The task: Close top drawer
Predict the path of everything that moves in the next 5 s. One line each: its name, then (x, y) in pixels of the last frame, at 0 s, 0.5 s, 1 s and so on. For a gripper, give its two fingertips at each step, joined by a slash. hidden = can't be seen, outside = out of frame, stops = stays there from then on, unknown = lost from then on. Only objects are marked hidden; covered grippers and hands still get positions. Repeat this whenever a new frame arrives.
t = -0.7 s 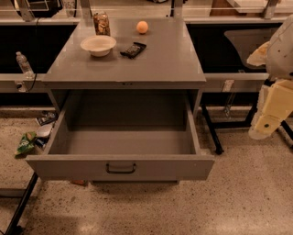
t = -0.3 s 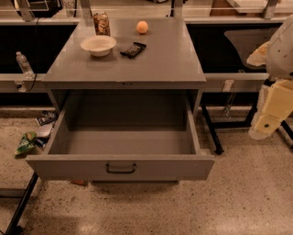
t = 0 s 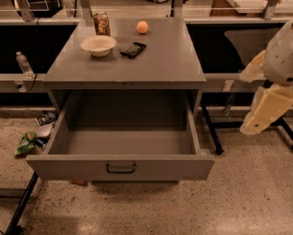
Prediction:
grey drawer with black handle: (123, 137) (123, 137) (123, 137) (123, 137) (123, 137) (123, 137) (123, 134) (123, 130) (124, 124) (125, 119) (125, 114)
gripper with yellow fingers: (241, 78)/(244, 131) (219, 129)/(221, 146) (200, 168)/(201, 173) (185, 183)/(186, 187) (178, 185)/(180, 189) (176, 178)/(177, 182) (174, 167)/(175, 171) (172, 157)/(173, 161) (170, 146)/(170, 151) (171, 139)/(171, 143) (171, 133)/(172, 137)

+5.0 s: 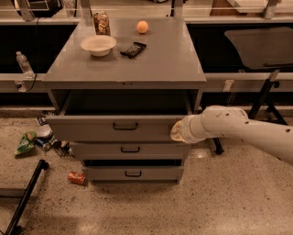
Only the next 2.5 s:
gripper with yellow fingers: (171, 133)/(172, 137) (171, 129)/(171, 133) (170, 125)/(171, 129) (174, 132)/(174, 136) (178, 133)/(179, 137) (182, 131)/(182, 135)

